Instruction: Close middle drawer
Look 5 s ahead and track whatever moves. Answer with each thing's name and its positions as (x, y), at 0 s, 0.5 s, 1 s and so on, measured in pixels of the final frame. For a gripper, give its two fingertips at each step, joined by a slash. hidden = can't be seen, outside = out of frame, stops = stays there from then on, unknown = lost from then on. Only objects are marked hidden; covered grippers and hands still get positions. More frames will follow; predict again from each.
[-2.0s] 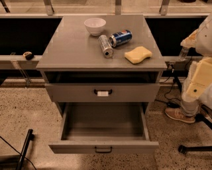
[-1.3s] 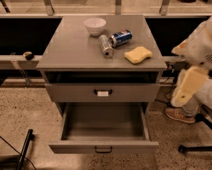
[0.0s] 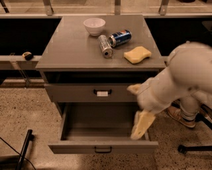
robot gripper: (128, 88)/(133, 138) (109, 112)/(121, 161) (102, 121)/(117, 169) (102, 130)/(112, 168) (103, 149)/(104, 164) (102, 154)/(102, 157) (103, 151)/(103, 154) (104, 149)/(104, 152) (104, 148)/(104, 150) (104, 146)/(104, 149) (104, 142)/(104, 144)

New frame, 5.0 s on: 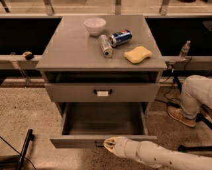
grey drawer with black handle: (104, 124) (104, 121) (104, 119) (104, 119) (104, 119) (104, 119) (104, 119) (104, 119) (104, 118) (104, 116) (104, 111)
robot gripper: (104, 142)/(104, 144) (106, 133)/(105, 135) (105, 126)/(105, 128) (104, 122)/(104, 125) (105, 123)/(105, 126) (107, 134)/(107, 137) (108, 143)/(108, 145) (107, 142)/(107, 145) (106, 140)/(106, 143) (105, 136)/(105, 139) (104, 128)/(104, 130)

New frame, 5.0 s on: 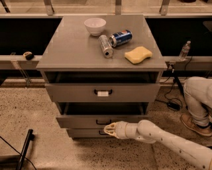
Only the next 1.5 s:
robot gripper: (104, 128)/(104, 130) (104, 121)/(104, 124) stops

